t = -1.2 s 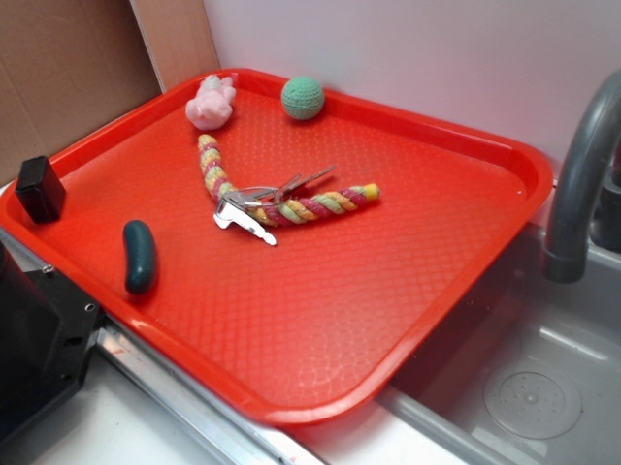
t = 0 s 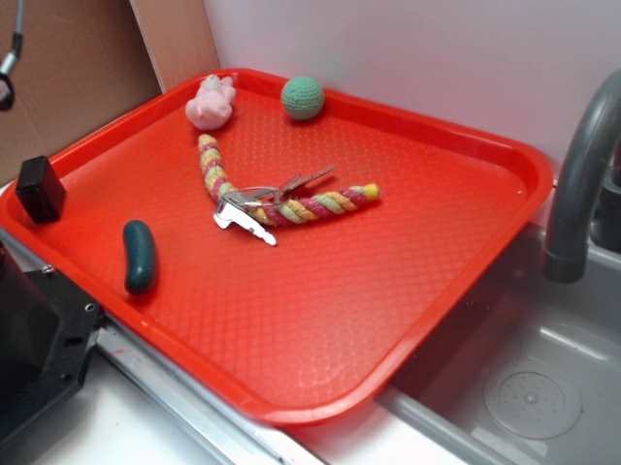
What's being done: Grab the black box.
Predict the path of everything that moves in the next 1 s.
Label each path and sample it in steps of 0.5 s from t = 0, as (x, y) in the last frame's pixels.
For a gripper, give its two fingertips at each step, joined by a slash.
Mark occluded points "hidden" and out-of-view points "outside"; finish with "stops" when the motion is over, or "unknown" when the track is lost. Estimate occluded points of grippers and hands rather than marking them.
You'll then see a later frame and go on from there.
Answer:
robot's right gripper: outside outside/(35, 140) (29, 179)/(81, 182)

